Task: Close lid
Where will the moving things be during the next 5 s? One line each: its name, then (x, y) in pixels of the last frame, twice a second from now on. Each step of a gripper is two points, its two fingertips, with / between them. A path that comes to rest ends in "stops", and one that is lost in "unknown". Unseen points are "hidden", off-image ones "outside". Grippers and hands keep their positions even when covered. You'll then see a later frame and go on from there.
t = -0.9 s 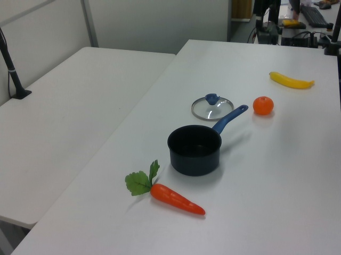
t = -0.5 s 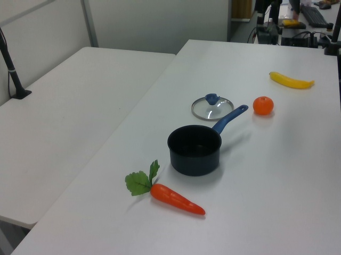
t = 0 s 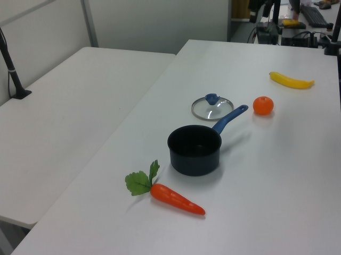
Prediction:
glass lid with blue knob: (213, 107) (213, 107) (213, 107) (213, 107) (213, 107) (212, 107) (212, 108) (212, 105) (218, 87) (216, 87) (203, 118)
gripper: (264, 17)/(252, 23) (240, 43)/(225, 48) (224, 79)/(209, 85) (220, 89)/(204, 95) (220, 92)/(204, 98) (219, 95)/(204, 100) (217, 97)/(205, 102) (216, 98)/(205, 102) (225, 74)/(214, 78) (220, 74)/(208, 77) (207, 106)/(196, 112)

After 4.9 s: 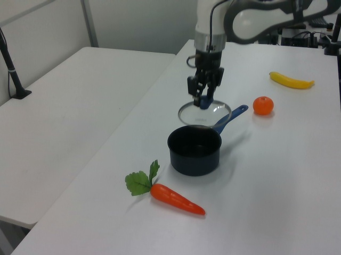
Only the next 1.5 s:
glass lid with blue knob: (205, 113) (197, 137) (194, 139) (193, 139)
gripper: (208, 99)/(197, 104) (201, 125)/(190, 132) (197, 126)/(185, 133) (200, 106)/(181, 115)

